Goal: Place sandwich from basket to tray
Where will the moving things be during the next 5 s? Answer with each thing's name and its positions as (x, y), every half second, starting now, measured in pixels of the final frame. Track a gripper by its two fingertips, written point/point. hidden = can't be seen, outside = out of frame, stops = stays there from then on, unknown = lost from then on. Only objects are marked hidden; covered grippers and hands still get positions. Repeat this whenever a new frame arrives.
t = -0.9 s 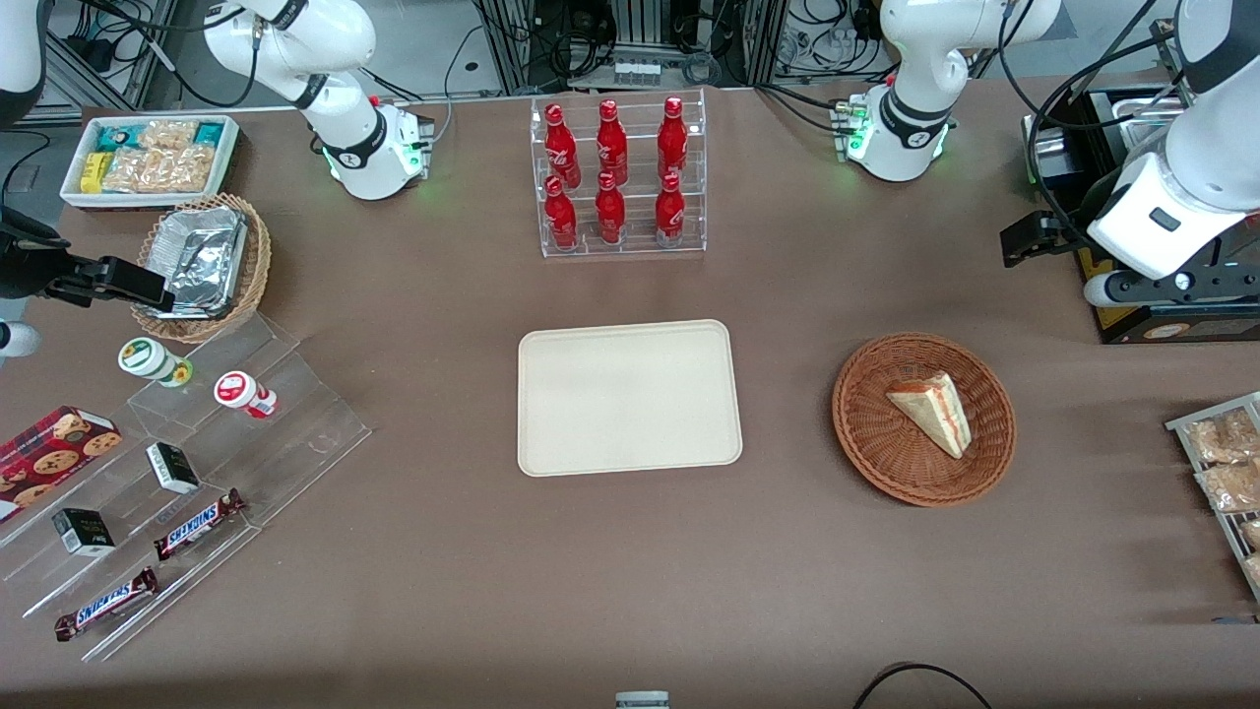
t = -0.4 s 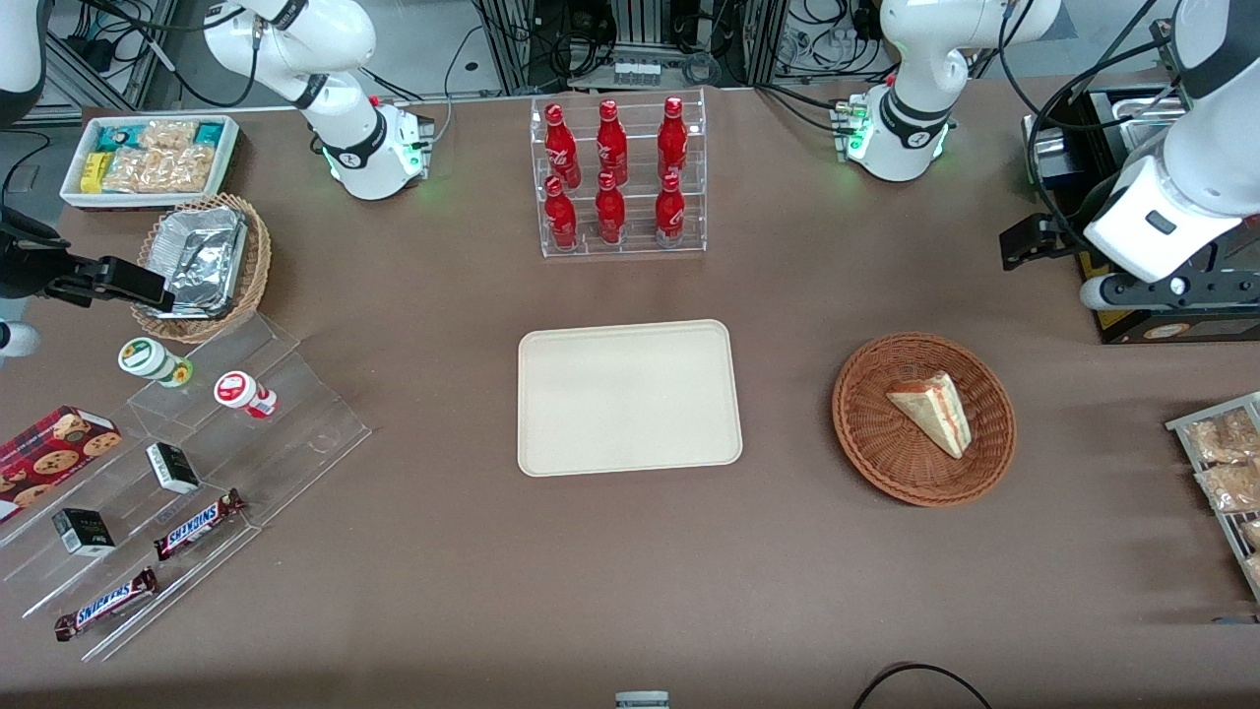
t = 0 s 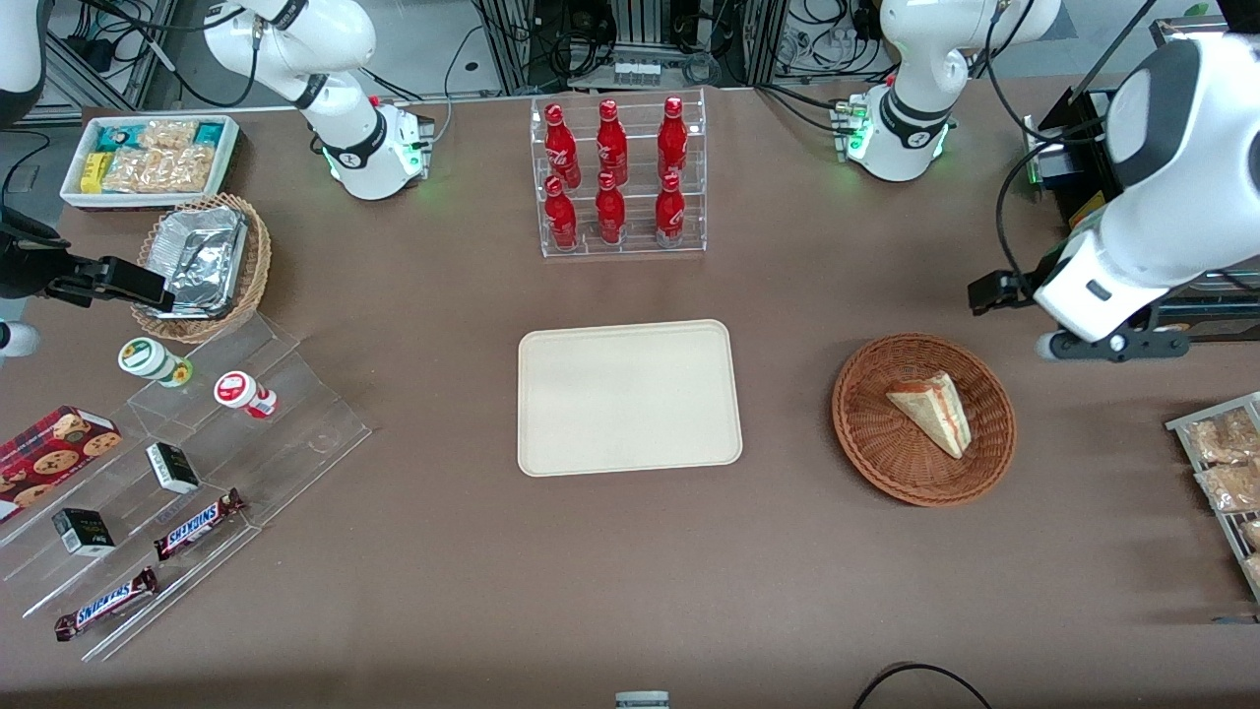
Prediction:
triangular sandwich: (933, 410) (933, 410) (933, 410) (933, 410) (933, 410) (933, 410) (933, 410) (913, 410) (835, 405) (727, 393) (633, 384)
gripper: (977, 309)/(1050, 307) (942, 350)/(1007, 349) (922, 369)/(981, 367) (927, 385)/(978, 364) (926, 400)/(967, 368) (916, 412)/(955, 380) (917, 412)/(947, 387) (918, 398)/(930, 389) (840, 376)/(848, 373) (707, 363)/(716, 362) (623, 356)/(631, 355)

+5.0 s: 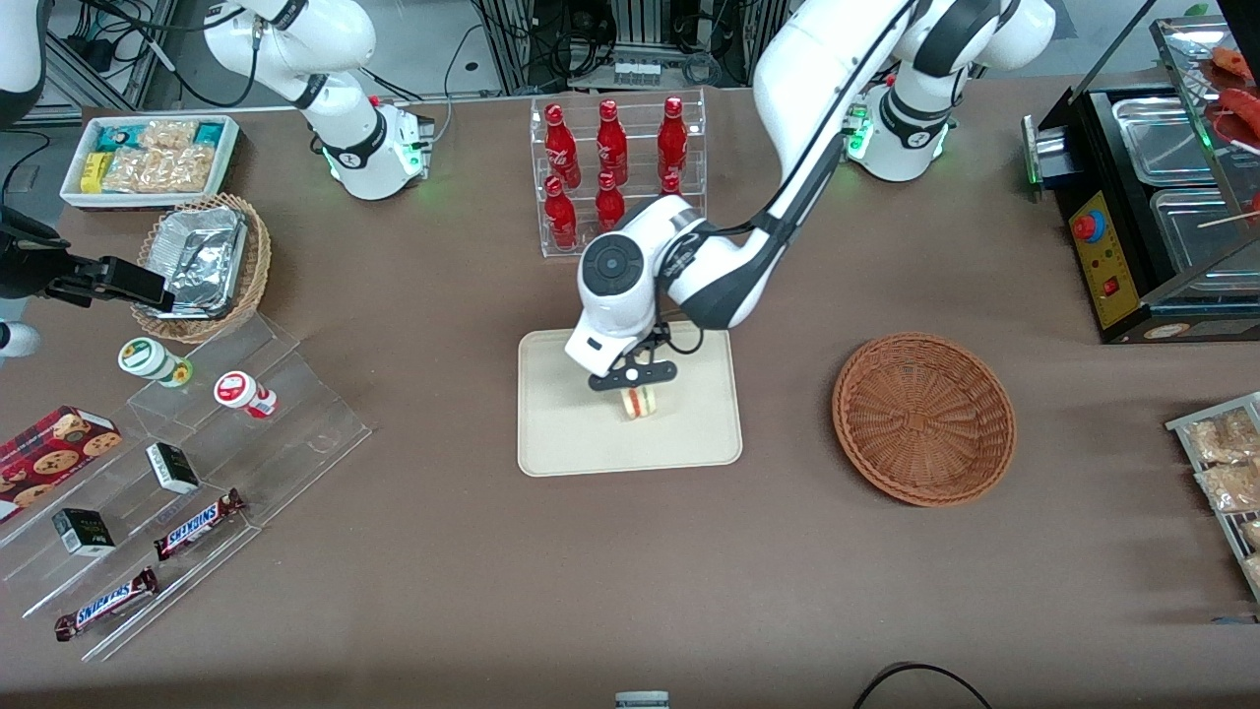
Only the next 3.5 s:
gripper: (626, 356)/(634, 354) (613, 369)/(622, 368) (614, 377)/(622, 376) (599, 380)/(632, 374) (595, 365)/(652, 355) (701, 373)/(766, 365) (833, 357)/(902, 359) (926, 303)/(999, 308)

